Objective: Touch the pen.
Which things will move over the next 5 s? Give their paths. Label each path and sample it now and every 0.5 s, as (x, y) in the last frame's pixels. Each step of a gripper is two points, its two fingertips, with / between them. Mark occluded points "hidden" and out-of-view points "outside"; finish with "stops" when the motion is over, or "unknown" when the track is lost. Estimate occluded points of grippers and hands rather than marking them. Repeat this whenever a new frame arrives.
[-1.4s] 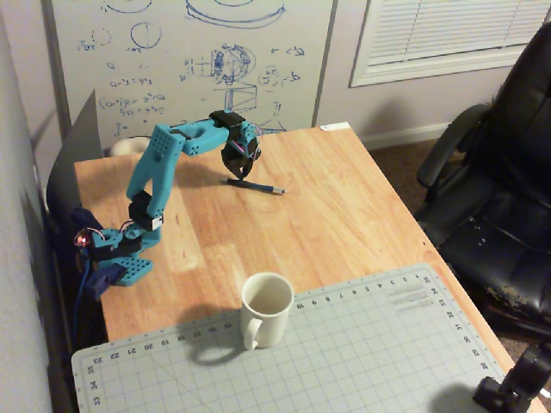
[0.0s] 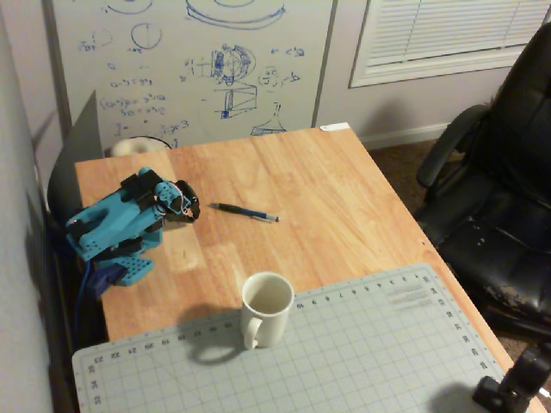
robot gripper: (193, 221)/(195, 218) (193, 218)/(197, 215) (205, 194)/(210, 191) (222, 186)/(227, 183) (236, 199)/(241, 198) (249, 209)/(253, 209) (253, 210)/(257, 210) (255, 210)/(259, 209) (254, 211)/(258, 210) stops

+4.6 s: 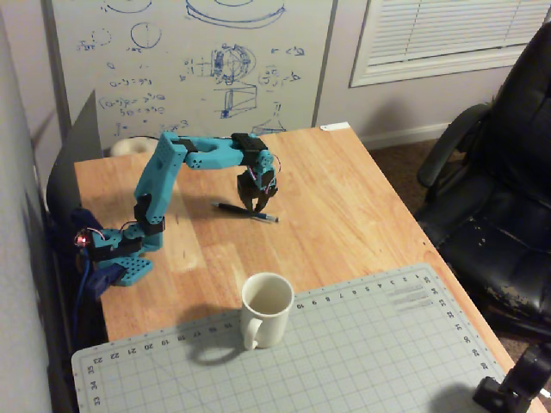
black and blue pen: (245, 213) (246, 212) (246, 211) (246, 209) (246, 204) (245, 200) stops
robot gripper: (251, 213)/(257, 213) (251, 214)/(257, 214) (260, 209)/(263, 208) (257, 214)/(263, 213) (256, 206)/(261, 205) (254, 199)/(259, 199) (251, 196)/(255, 195) stops

